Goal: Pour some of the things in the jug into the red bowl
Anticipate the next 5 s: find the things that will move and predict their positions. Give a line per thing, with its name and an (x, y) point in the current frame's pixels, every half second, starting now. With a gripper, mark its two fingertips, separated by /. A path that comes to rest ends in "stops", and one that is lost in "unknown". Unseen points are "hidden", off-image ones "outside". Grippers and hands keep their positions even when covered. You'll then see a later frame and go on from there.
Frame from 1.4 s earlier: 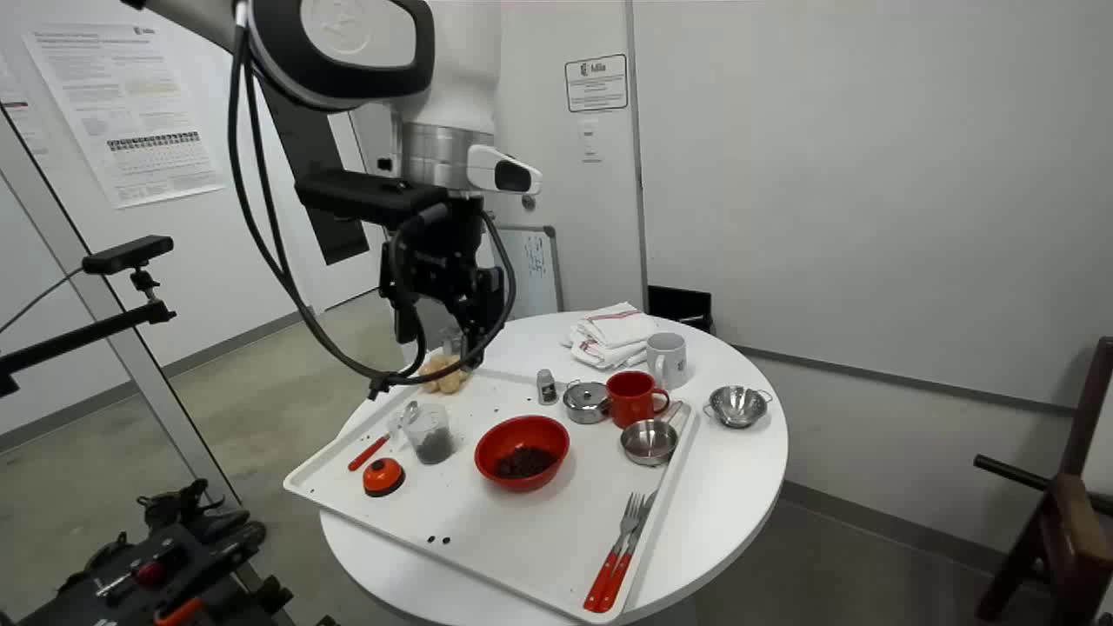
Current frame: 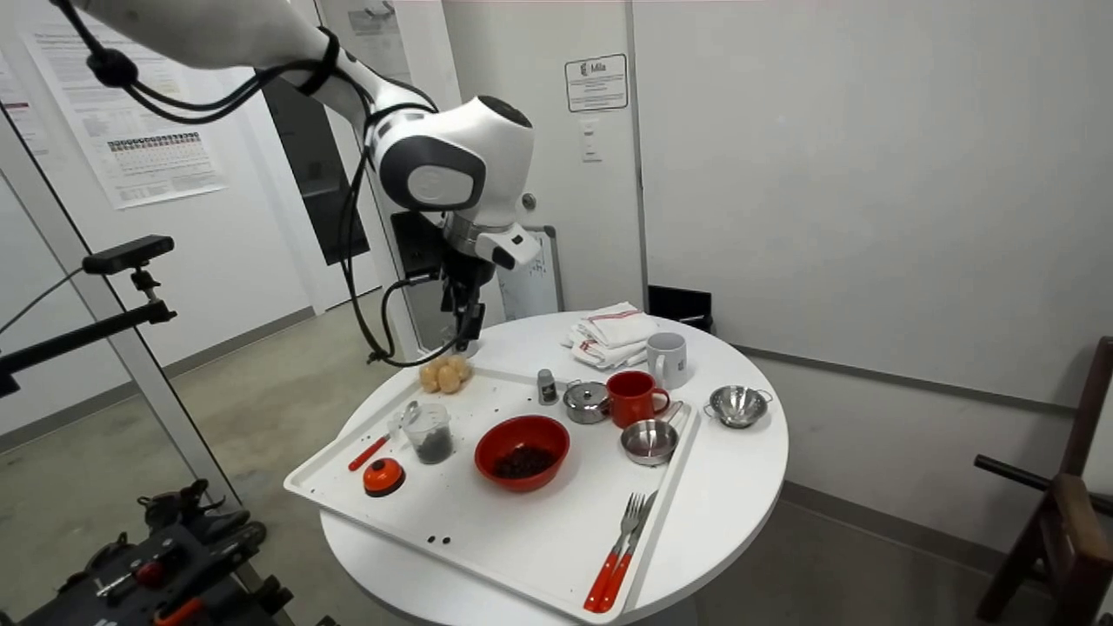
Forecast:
gripper: (461, 350)/(448, 314) (470, 355)/(468, 317) (436, 357)/(443, 319) (428, 401)/(438, 363) (430, 396)/(440, 358) (424, 383)/(439, 343) (413, 378)/(429, 337) (392, 413)/(420, 374) (391, 409)/(418, 372) (395, 410)/(420, 376) (401, 437)/(429, 406)

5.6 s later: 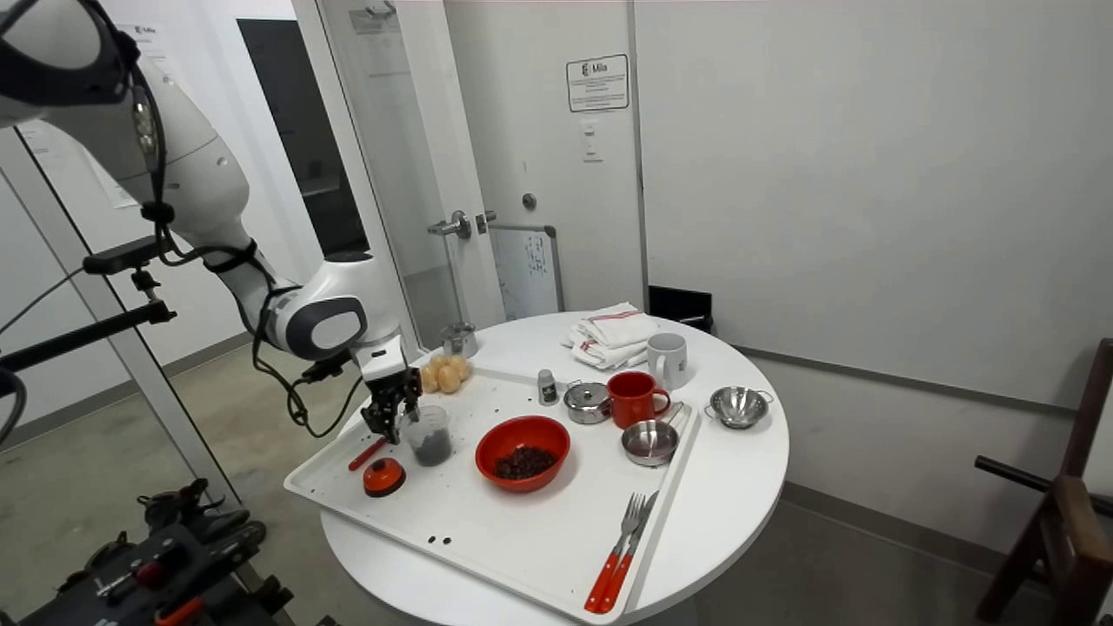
clear plastic measuring jug: (426, 435) (426, 435) (426, 435) (428, 435) (447, 418) (461, 406) (471, 397) (480, 389) (455, 403) (424, 418) (432, 403)
gripper: (396, 442)/(415, 419) (394, 442)/(412, 420) (384, 437)/(409, 407) (389, 428)/(401, 414) (410, 414)/(417, 405) (439, 363)/(448, 354) (451, 329)/(461, 321) (459, 353)/(470, 346) (423, 380)/(434, 373) (395, 395)/(405, 388) (406, 376)/(417, 370)

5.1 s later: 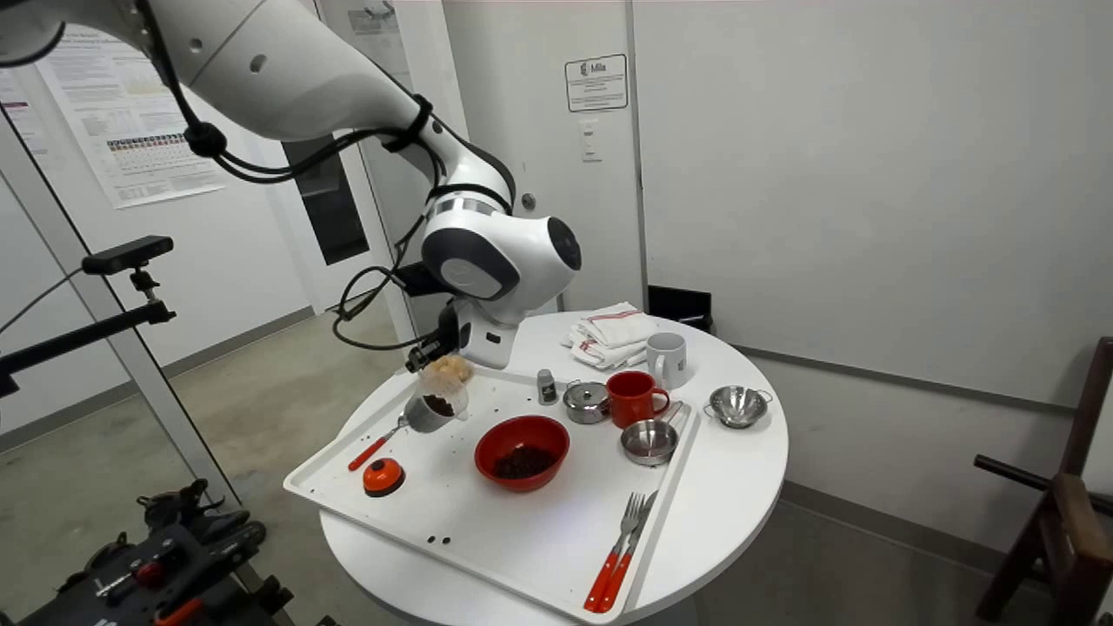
clear plastic measuring jug: (435, 400) (436, 369) (433, 356) (434, 351) (437, 350) (439, 348) (457, 334) (474, 323) (485, 331) (495, 336) (502, 331)
gripper: (411, 372)/(421, 366) (416, 337)/(426, 332) (417, 322)/(426, 316) (423, 319)/(432, 313) (428, 316)/(437, 310) (430, 319)/(439, 313) (453, 300)/(463, 296) (480, 285)/(490, 283) (492, 297)/(502, 296) (491, 314)/(501, 313) (492, 311)/(502, 309)

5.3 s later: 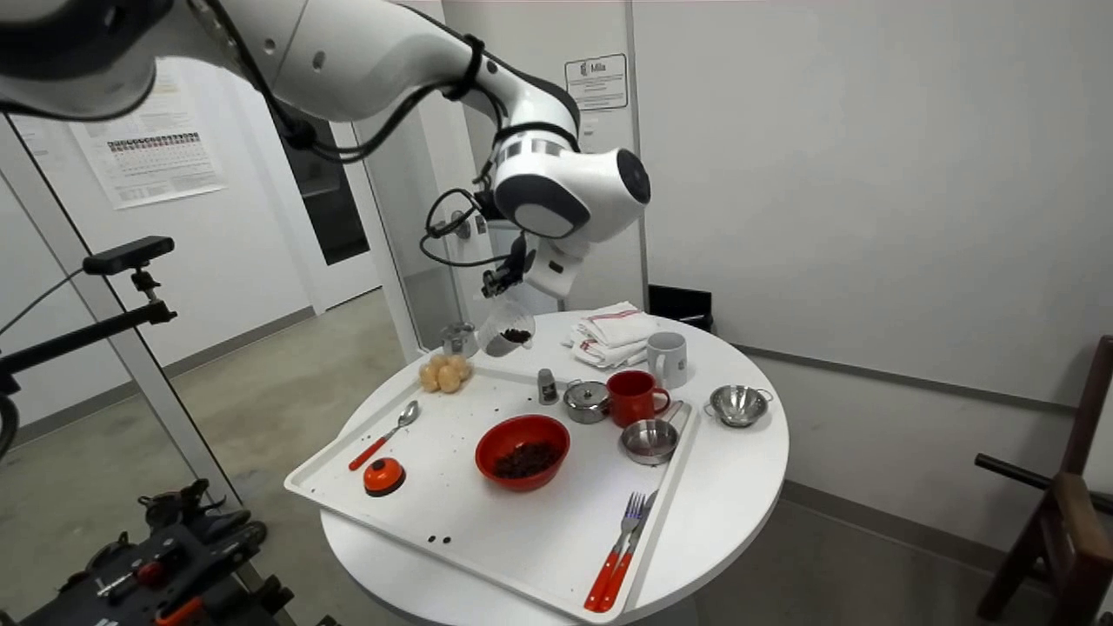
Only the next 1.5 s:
clear plastic measuring jug: (506, 327) (459, 343) (461, 369) (467, 396)
gripper: (485, 298)/(495, 294) (433, 314)/(443, 309) (406, 349)/(416, 344) (434, 379)/(442, 373)

